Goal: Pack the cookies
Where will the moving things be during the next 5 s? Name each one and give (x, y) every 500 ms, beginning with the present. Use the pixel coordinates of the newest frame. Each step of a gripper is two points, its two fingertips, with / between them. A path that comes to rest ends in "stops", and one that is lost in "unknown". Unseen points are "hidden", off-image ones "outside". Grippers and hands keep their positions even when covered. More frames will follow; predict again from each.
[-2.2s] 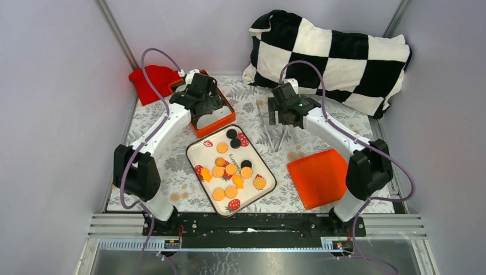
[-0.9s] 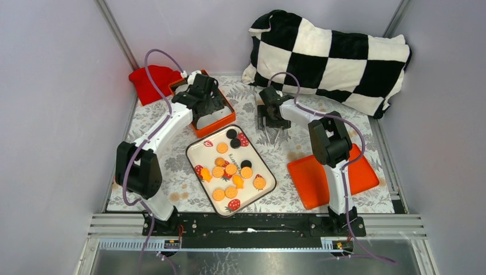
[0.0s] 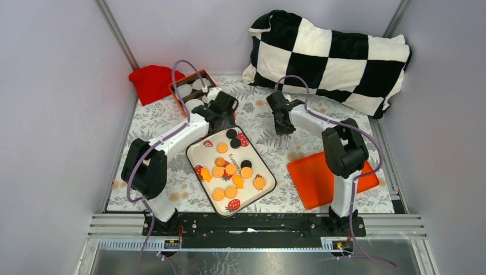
orange compartment box with paper cups: (203, 103) (203, 103) (203, 103) (203, 103) (203, 103) (203, 104) (201, 110) (195, 123) (190, 130) (190, 130) (184, 132)
white strawberry-print tray: (231, 170) (231, 170) (233, 169) (250, 161) (263, 153) (263, 153) (265, 155) (269, 159) stops
flat orange lid: (333, 176) (333, 176) (333, 176) (337, 175) (346, 173) (346, 173) (351, 172) (359, 170) stops
metal tongs: (283, 121) (288, 112) (297, 109) (304, 106) (304, 105) (302, 103) (301, 105) (299, 109) (297, 111) stops
round orange cookie: (222, 147) (222, 147) hidden hidden hidden (257, 131) (256, 134) (256, 140) stops
round orange cookie: (219, 162) (219, 162) (221, 161) (238, 151) (253, 144) (253, 144) (254, 147) (257, 153) stops
round orange cookie: (218, 172) (218, 172) (220, 171) (236, 161) (250, 153) (250, 153) (253, 157) (258, 163) stops
robot's left gripper: (212, 127)/(227, 124) (227, 144)/(241, 143) (248, 152)/(251, 152) (267, 143)/(270, 143) (276, 136)/(279, 136) (214, 106)/(217, 104) (203, 131)/(206, 130) (193, 156)/(196, 155) (193, 161)/(197, 159) (232, 119)/(233, 118) (224, 136)/(225, 136)
robot's right gripper: (283, 134)/(286, 133) (288, 121)/(292, 121) (294, 121)/(298, 121) (301, 119)/(305, 119) (302, 118)/(306, 119) (299, 116)/(303, 116) (298, 120)/(302, 120) (297, 122)/(301, 122) (295, 124)/(299, 124) stops

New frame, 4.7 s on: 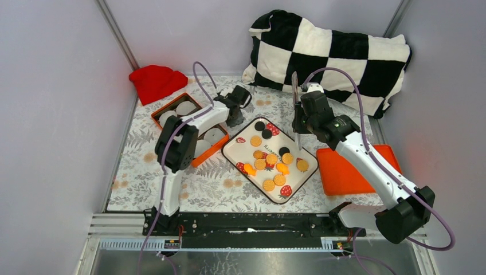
orange compartment box with paper cups: (190, 130) (181, 134) (178, 135) (178, 135) (178, 135) (178, 135) (178, 135) (182, 137) (203, 150) stops
white strawberry-print tray: (270, 160) (270, 160) (270, 160) (271, 160) (276, 156) (282, 150) stops
metal tongs: (297, 111) (296, 112) (295, 113) (295, 113) (295, 113) (295, 114) (294, 114) (295, 114) (294, 115) (292, 121) (289, 144)
round orange cookie: (256, 141) (256, 141) (256, 141) (257, 140) (264, 136) (274, 130) stops
round orange cookie: (258, 154) (258, 154) (258, 154) (259, 154) (264, 149) (271, 142) stops
round orange cookie: (260, 164) (260, 164) (260, 164) (260, 164) (264, 159) (269, 151) stops
robot's left gripper: (233, 124)/(234, 123) (216, 149)/(217, 148) (227, 155)/(228, 155) (233, 166)/(233, 166) (237, 159)/(237, 159) (235, 127)/(235, 127) (195, 142)/(195, 142) (201, 150)/(201, 150) (226, 171)/(226, 171) (232, 143)/(233, 143) (226, 127)/(226, 127)
robot's right gripper: (294, 124)/(298, 124) (293, 126)/(298, 126) (292, 125)/(296, 125) (292, 125)/(296, 125) (292, 126)/(296, 126) (293, 126)/(297, 126) (291, 126)/(295, 126) (292, 127)/(296, 127) (291, 127)/(296, 127) (290, 131)/(295, 131) (286, 152)/(296, 150)

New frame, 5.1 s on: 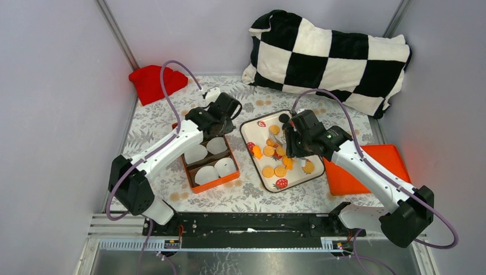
metal tongs: (289, 150) (287, 149) (284, 146) (284, 143) (287, 148) (284, 146) (281, 141) (265, 135) (223, 132) (223, 137) (225, 137)
round orange cookie: (274, 130) (274, 130) (276, 127) (276, 127) (276, 127) (276, 125) (274, 122) (255, 116) (209, 115) (210, 125) (212, 128)
round orange cookie: (270, 142) (269, 139) (267, 132) (267, 132) (267, 132) (266, 132) (264, 132) (264, 132) hidden hidden hidden
robot's left gripper: (226, 128)/(226, 128) (224, 131)/(224, 130) (220, 130)/(221, 129) (222, 131)/(223, 131) (225, 132)/(225, 132) (225, 132)/(225, 132) (224, 136)/(225, 135) (198, 110)/(199, 109) (184, 107)/(184, 107) (181, 109)/(182, 109) (183, 111)/(184, 111)
robot's right gripper: (287, 153)/(297, 152) (285, 155)/(295, 153) (282, 154)/(292, 153) (285, 148)/(295, 147) (288, 158)/(298, 157) (282, 152)/(292, 151) (282, 149)/(288, 148) (273, 132)/(279, 132) (225, 138)/(231, 136) (225, 143)/(231, 140) (226, 142)/(233, 139)

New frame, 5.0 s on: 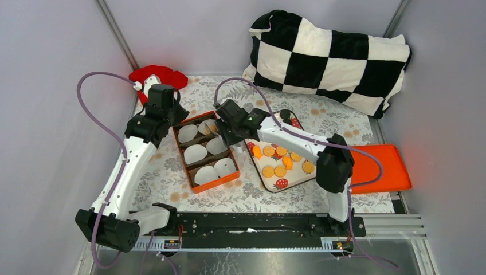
metal tongs: (223, 137) (255, 144) (270, 153) (270, 153) (268, 149) (238, 132) (210, 141) (206, 142) (205, 139) (228, 127) (265, 155)
round orange cookie: hidden hidden (264, 132) hidden hidden (224, 113) (195, 131) (192, 132) stops
robot's left gripper: (183, 111)/(184, 111) (189, 112)/(190, 111) (194, 113)/(195, 112) (195, 114)/(196, 113) (195, 115)/(196, 114) (179, 104)/(180, 103) (161, 99)/(162, 98) (161, 100)/(162, 98) (162, 102)/(164, 100) (166, 103)/(167, 102) (176, 105)/(177, 104)
robot's right gripper: (225, 142)/(232, 139) (252, 141)/(261, 138) (272, 158)/(281, 155) (270, 157)/(280, 154) (268, 153)/(275, 151) (236, 135)/(243, 132) (209, 144)/(215, 141) (204, 143)/(210, 140) (203, 143)/(211, 138) (227, 130)/(237, 125) (268, 162)/(277, 159)

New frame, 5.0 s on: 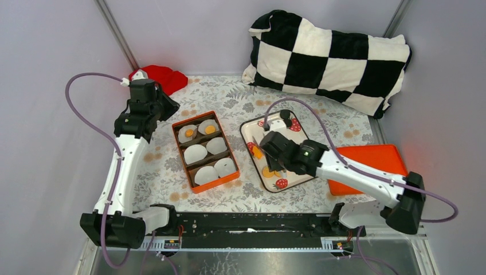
metal tongs: (268, 157) (283, 170) (280, 168) (274, 159) (257, 150) (227, 158) (224, 162) (221, 165) stops
round orange cookie: hidden (269, 151) (268, 149) (261, 139) (244, 130) (217, 137) (215, 143) (216, 149) hidden hidden hidden
robot's right gripper: (270, 162)/(278, 159) (285, 179)/(294, 177) (281, 180)/(291, 178) (276, 175)/(284, 173) (257, 150)/(265, 147) (232, 157)/(239, 153) (228, 159)/(236, 154) (228, 155)/(239, 149) (220, 171)/(232, 162) (217, 179)/(228, 169) (215, 174)/(228, 166)

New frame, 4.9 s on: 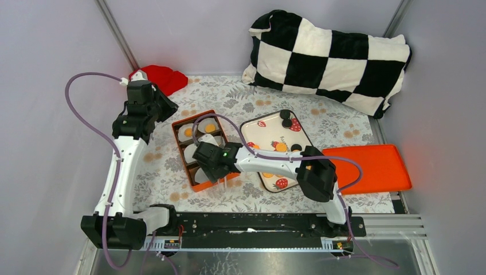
metal tongs: (219, 164) (219, 162) (218, 161) (217, 161) (221, 154) (243, 153) (265, 168) (271, 176) (277, 184) stops
robot's left gripper: (174, 107)/(176, 105) (175, 109)/(177, 107) (176, 110)/(178, 108) (177, 110)/(179, 109) (177, 110)/(179, 108) (180, 107)/(182, 106) (186, 106)/(188, 105) (186, 106)/(188, 105) (187, 107)/(189, 105) (189, 111)/(191, 109) (189, 111)/(191, 110)
robot's right gripper: (215, 177)/(227, 168) (211, 168)/(224, 160) (213, 171)/(224, 164) (216, 173)/(226, 167) (217, 160)/(226, 155) (244, 157)/(255, 152) (280, 176)/(292, 172) (277, 176)/(290, 174) (277, 179)/(292, 177) (278, 190)/(295, 187) (275, 188)/(289, 186)

